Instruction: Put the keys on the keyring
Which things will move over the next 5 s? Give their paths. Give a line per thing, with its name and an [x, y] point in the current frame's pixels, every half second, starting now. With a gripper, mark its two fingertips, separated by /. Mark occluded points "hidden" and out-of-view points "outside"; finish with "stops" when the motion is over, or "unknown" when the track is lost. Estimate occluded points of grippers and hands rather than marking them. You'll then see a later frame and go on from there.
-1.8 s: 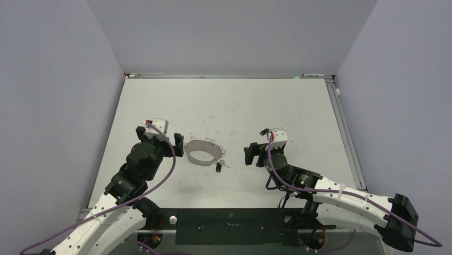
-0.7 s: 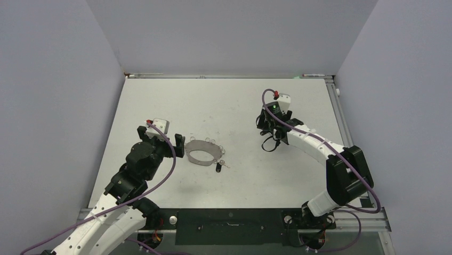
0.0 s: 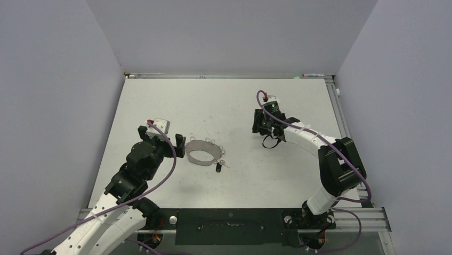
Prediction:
metal keyring plate with small rings: [203, 152] [203, 152] [203, 152] [203, 152] [203, 152] [203, 152] [203, 152] [204, 152] [209, 153] [214, 158] [223, 167]
robot's left gripper: [161, 131]/[185, 137] [186, 142]/[201, 150] [206, 153]/[216, 164] [218, 150]/[223, 157] [219, 152]/[223, 158] [220, 154]/[223, 158] [221, 155]/[223, 158] [222, 155]/[223, 156] [225, 152]/[226, 154] [223, 148]/[223, 150] [222, 152]/[222, 154]
robot's right gripper: [253, 129]/[263, 129] [242, 144]/[251, 142] [250, 149]/[259, 147] [254, 144]/[263, 143] [253, 146]/[263, 144] [253, 147]/[262, 145] [252, 149]/[261, 147] [252, 150]/[261, 148] [257, 145]/[266, 143] [261, 139]/[269, 134] [256, 141]/[263, 133]

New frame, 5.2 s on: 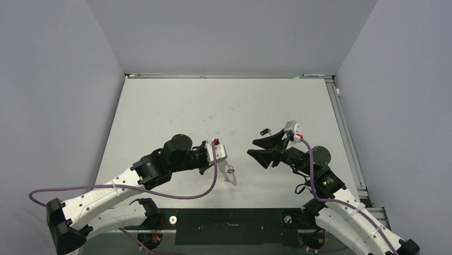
robot's right gripper: [248, 150]/[253, 141] [229, 167]/[230, 156] [227, 164]/[229, 156] [227, 163]/[228, 157] [226, 165]/[227, 159] [226, 167]/[227, 161] [228, 172]/[230, 162] [228, 172]/[230, 162] [230, 166]/[231, 159] [228, 168]/[228, 163] [227, 168]/[228, 164]

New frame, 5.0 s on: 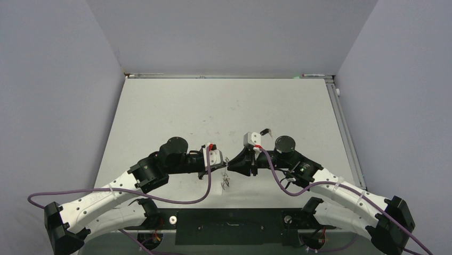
metal keyring plate with small rings: [225, 175] [226, 175] [227, 179] [227, 182] [227, 181] [227, 177] [227, 179] [222, 187] [221, 185] [224, 179] [221, 182]
robot's left gripper: [226, 163]/[226, 165] [226, 164]/[226, 166] [216, 145]/[222, 167] [218, 153]/[220, 169] [223, 165]/[222, 175] [223, 168]/[223, 176] [225, 169]/[224, 175] [225, 171]/[225, 174] [223, 169]/[223, 171] stops
robot's right gripper: [227, 168]/[228, 164] [226, 167]/[226, 164] [225, 170]/[225, 167] [229, 171]/[230, 169] [226, 174]/[227, 172] [227, 172]/[227, 170] [226, 175]/[226, 172] [225, 175]/[226, 173] [224, 174]/[225, 169] stops

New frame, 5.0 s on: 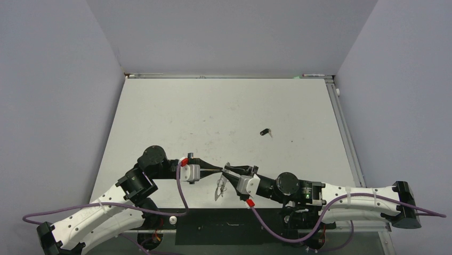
metal keyring plate with small rings: [221, 182] [221, 182] [227, 172] [234, 164] [277, 122] [296, 119] [311, 123] [313, 125] [309, 126] [301, 126] [297, 127]
robot's left gripper: [223, 168]/[223, 170] [222, 168]/[223, 170] [218, 153]/[220, 177] [214, 134]/[223, 153] [220, 124]/[232, 130] [252, 121]/[262, 127] [269, 123]/[278, 128] [269, 129]/[274, 133] [249, 139]/[254, 142] [236, 147]/[245, 154] [235, 150]/[240, 157]
robot's right gripper: [222, 172]/[224, 166] [223, 170]/[224, 167] [227, 166]/[228, 163] [237, 152]/[238, 150] [283, 112]/[285, 111] [313, 104]/[316, 104] [323, 109]/[326, 110] [325, 112]/[328, 112] [324, 112]/[327, 112] [315, 111]/[318, 111] [311, 112]/[314, 112]

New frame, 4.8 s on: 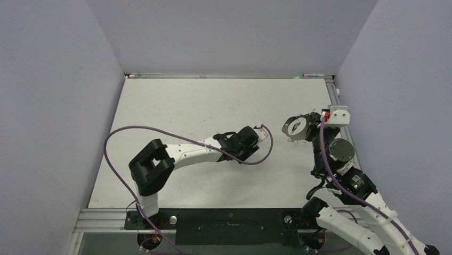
metal keyring plate with small rings: [297, 127] [296, 126] [295, 126] [295, 126] [291, 127] [285, 129] stops
robot's left gripper: [235, 147]/[242, 155] [233, 150]/[237, 154] [234, 149]/[236, 152] [236, 150]/[236, 151] [239, 147]/[240, 148] [235, 154]/[236, 155] [235, 163]/[236, 164] [235, 167]/[238, 176] [229, 160]/[234, 172] [228, 168]/[231, 176] [233, 167]/[234, 172]
robot's right gripper: [312, 112]/[315, 112] [309, 112]/[311, 112] [305, 112]/[308, 112] [304, 112]/[307, 112] [302, 113]/[305, 112] [296, 115]/[299, 115] stops

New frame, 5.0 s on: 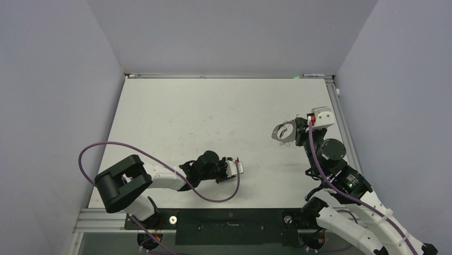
metal keyring plate with small rings: [286, 132] [285, 132] [286, 132] [287, 132] [286, 132] [287, 133] [287, 133] [287, 133] [286, 134] [285, 135] [275, 138]
robot's left gripper: [233, 168]/[234, 173] [235, 168]/[236, 173] [235, 169]/[236, 174] [234, 168]/[235, 173] [230, 167]/[232, 176] [230, 167]/[231, 175] [233, 168]/[233, 173] [234, 171]/[234, 173] [234, 170]/[234, 171] [235, 161]/[235, 163] [228, 154]/[228, 156]

